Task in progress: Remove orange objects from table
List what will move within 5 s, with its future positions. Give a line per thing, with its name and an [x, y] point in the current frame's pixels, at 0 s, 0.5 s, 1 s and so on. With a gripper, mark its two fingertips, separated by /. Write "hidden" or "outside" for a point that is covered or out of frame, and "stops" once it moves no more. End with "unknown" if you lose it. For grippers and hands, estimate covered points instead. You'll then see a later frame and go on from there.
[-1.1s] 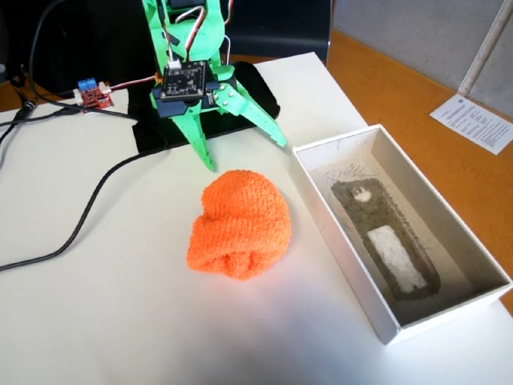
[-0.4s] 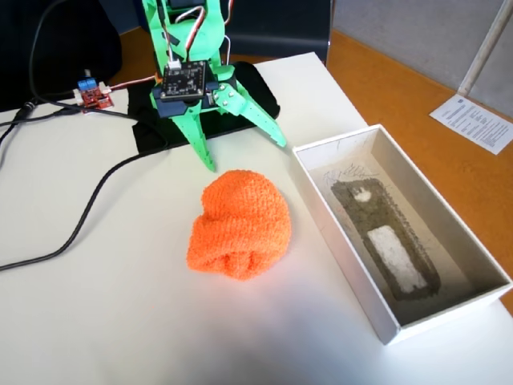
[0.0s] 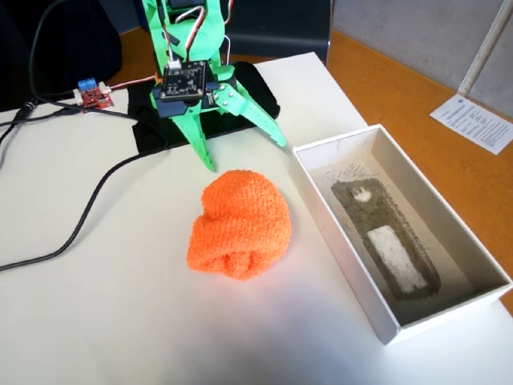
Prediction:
orange knitted cloth: [240, 225] [240, 225] [240, 225] [240, 225] [240, 225] [240, 225] [240, 225] [240, 225] [244, 224] [253, 222] [222, 229]
green gripper: [213, 171]/[285, 145] [213, 171]/[285, 145] [213, 171]/[285, 145] [213, 171]/[285, 145] [215, 170]/[286, 144] [221, 169]/[291, 140] [213, 174]/[282, 170] [202, 182]/[270, 207] [202, 196]/[269, 237] [217, 220]/[288, 256] [210, 236]/[228, 254]

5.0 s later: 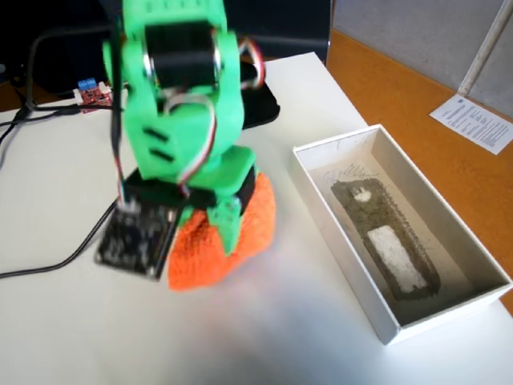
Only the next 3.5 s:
green gripper: [210, 236]/[228, 254] outside outside [428, 113]/[500, 38] [238, 163]/[304, 135] [193, 173]/[253, 165] [189, 174]/[248, 169] [201, 173]/[261, 164]

